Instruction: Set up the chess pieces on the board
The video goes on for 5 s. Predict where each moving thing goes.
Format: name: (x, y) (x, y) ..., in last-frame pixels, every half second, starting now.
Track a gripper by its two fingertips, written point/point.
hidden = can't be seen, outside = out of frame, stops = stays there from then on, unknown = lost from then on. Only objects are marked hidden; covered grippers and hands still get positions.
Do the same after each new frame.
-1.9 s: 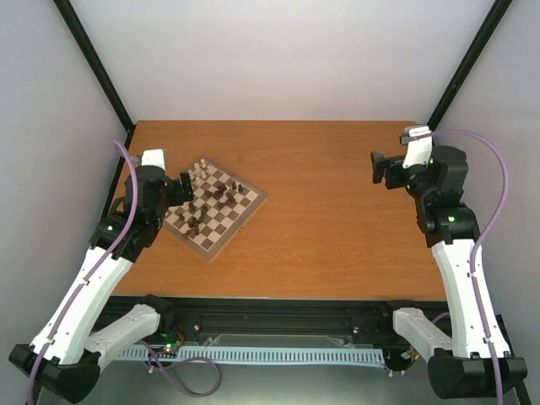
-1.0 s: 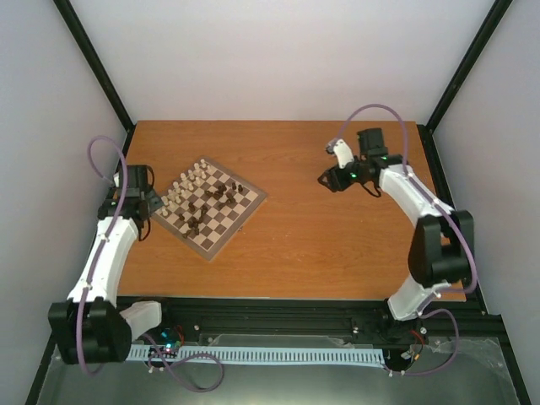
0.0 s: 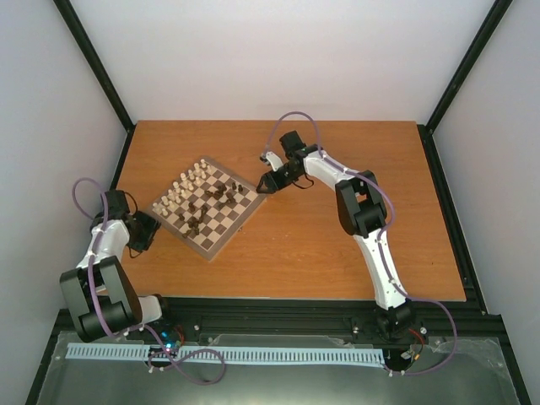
wooden chessboard: (208, 208) (208, 208) (208, 208) (210, 208) (221, 211) (242, 218) (267, 227) (285, 229) stops
dark pawn: (186, 235) (186, 235) (185, 234) (185, 233) (189, 230) (204, 229) (228, 233) (246, 232) stops
dark pawn: (240, 188) (240, 188) (241, 189) (244, 192) (256, 205) (276, 225) (302, 241) (320, 243) stops
tall dark chess piece: (230, 198) (230, 198) (231, 199) (233, 201) (243, 211) (261, 226) (286, 240) (304, 241) stops
dark pawn: (221, 205) (221, 205) (222, 206) (223, 208) (231, 215) (248, 227) (273, 238) (292, 240) stops
robot's left gripper: (152, 239)/(158, 227) (162, 234)/(167, 224) (168, 234)/(172, 225) (168, 228)/(171, 224) (175, 222)/(178, 218) (196, 217)/(199, 214) (223, 219)/(227, 216) (240, 220)/(244, 217) (229, 218)/(239, 213) (222, 200)/(237, 203) (242, 226)/(251, 233)
robot's right gripper: (257, 193)/(265, 188) (255, 194)/(263, 190) (254, 196)/(260, 193) (258, 202)/(263, 200) (270, 221)/(274, 217) (289, 245)/(293, 241) (315, 264)/(318, 259) (333, 265)/(338, 259) (344, 243)/(351, 233) (330, 223)/(337, 210) (318, 230)/(324, 217)

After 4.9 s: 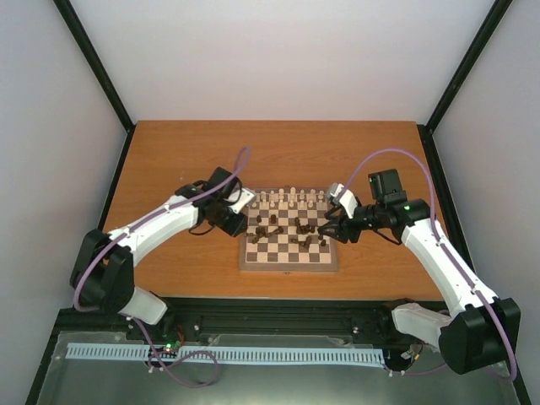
dark pawn: (248, 234) hidden hidden hidden hidden hidden (259, 223) (284, 221) (291, 222) stops
robot's left gripper: (238, 223)/(247, 229) (246, 227)/(254, 236) (247, 230)/(252, 237) (247, 230)/(252, 236) (248, 237)/(253, 244) (248, 238)/(251, 242) (257, 219)/(260, 222) (284, 222)/(287, 226) (287, 223)/(290, 227) stops
robot's right gripper: (319, 230)/(325, 217) (314, 233)/(321, 219) (315, 233)/(321, 219) (314, 235)/(320, 220) (314, 235)/(320, 221) (314, 235)/(320, 221) (311, 231)/(320, 216) (296, 213)/(301, 207) (294, 218)/(297, 215) (289, 222)/(291, 220) (290, 223)/(290, 222)

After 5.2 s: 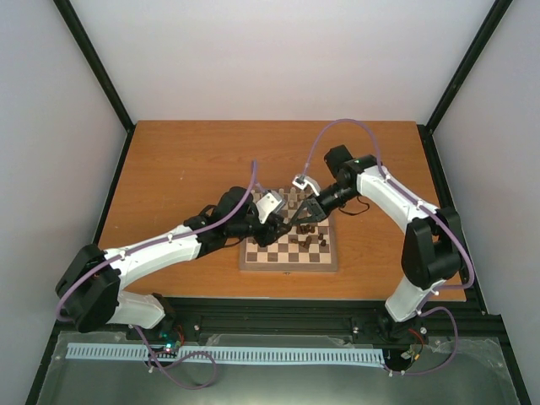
dark pawn: (292, 223) (318, 235) hidden hidden hidden hidden hidden (326, 247) (326, 247) hidden hidden
robot's left gripper: (284, 220)/(291, 229) (265, 196)/(282, 208) (220, 182)/(252, 198) (214, 185)/(246, 199) (215, 186)/(246, 201) (216, 187)/(247, 202) (217, 188)/(249, 203) stops
robot's right gripper: (293, 221)/(293, 221) (318, 229)/(319, 228) (331, 242)/(332, 240) (326, 251)/(327, 249) (325, 245)/(326, 243) (325, 246)/(326, 243) (323, 251)/(328, 243) (320, 238)/(325, 231) (320, 244)/(323, 239) (316, 246)/(317, 243) (314, 251)/(318, 246)

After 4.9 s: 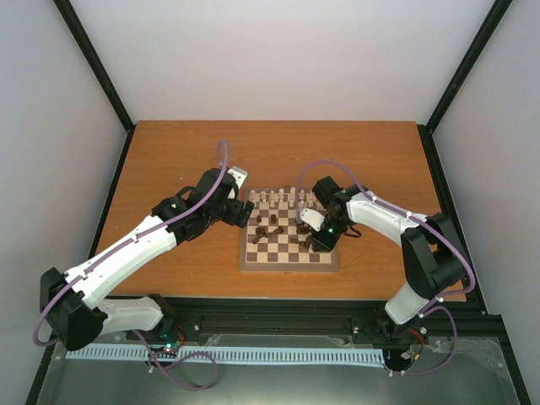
robot's left gripper: (220, 190)/(250, 205) (233, 198)/(253, 209) (278, 218)/(288, 225) (298, 232)/(309, 240) (303, 237)/(311, 243) (301, 239)/(307, 245) (298, 243)/(302, 247) (300, 243)/(304, 247) (299, 250)/(302, 254) stops
robot's right gripper: (315, 250)/(317, 246) (317, 231)/(322, 225) (347, 210)/(353, 207) (348, 208)/(354, 205) (348, 208)/(354, 205) (347, 210)/(353, 207) (346, 211)/(352, 208) stops

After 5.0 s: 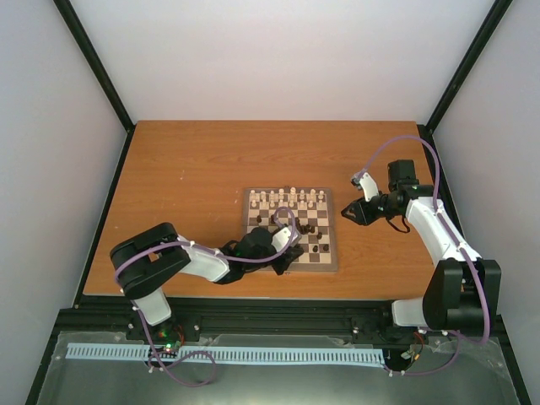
tall dark chess piece: hidden (300, 253) (300, 253) (300, 253) (300, 253) (300, 253) hidden hidden hidden (284, 240) (283, 239)
dark pawn: hidden hidden hidden (291, 247) (291, 247) (291, 247) hidden hidden (275, 241) (275, 235) hidden
robot's left gripper: (301, 248)/(304, 253) (297, 239)/(304, 248) (292, 248)/(297, 253) (254, 218)/(276, 227) (205, 225)/(230, 223) (205, 229)/(230, 227) (206, 229)/(231, 227) (205, 228)/(230, 226) (214, 232)/(238, 232) (253, 239)/(269, 251) (285, 235)/(293, 250)
robot's right gripper: (343, 214)/(349, 210) (342, 214)/(348, 211) (341, 215)/(348, 211) (315, 218)/(319, 214) (292, 244)/(296, 238) (289, 251)/(293, 243) (289, 252)/(292, 246) (283, 251)/(284, 248) (273, 242)/(274, 239) (275, 230)/(276, 228) (275, 232)/(275, 230)

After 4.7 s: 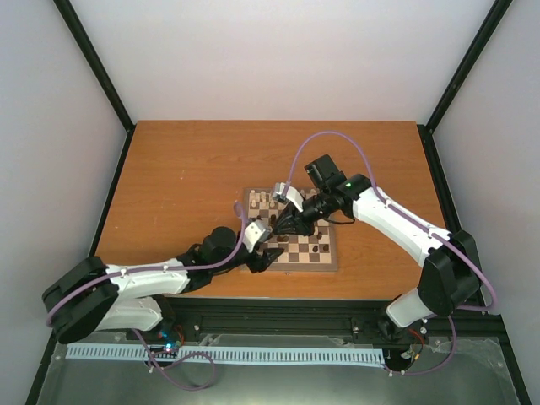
tall dark chess piece: (283, 239) (284, 239) (278, 236) (249, 234) (225, 236) (222, 237) (224, 239) (228, 242) (232, 244) stops
dark pawn: (274, 234) hidden (286, 243) (285, 248) (282, 249) (280, 247) (280, 246) (280, 246) (280, 246) hidden hidden
robot's left gripper: (273, 236)/(284, 251) (290, 238)/(294, 248) (286, 240)/(288, 245) (248, 238)/(252, 240) (228, 238)/(233, 240) (227, 239)/(231, 241) (227, 241)/(232, 242) (231, 243)/(236, 245) (234, 245)/(239, 247) stops
robot's right gripper: (274, 231)/(275, 228) (275, 233)/(275, 230) (279, 228)/(279, 225) (281, 247)/(281, 244) (279, 246)/(280, 243) (277, 243)/(278, 238) (277, 241)/(278, 231) (279, 248)/(281, 235) (280, 254)/(283, 242) (280, 251)/(281, 246) (288, 242)/(289, 238)

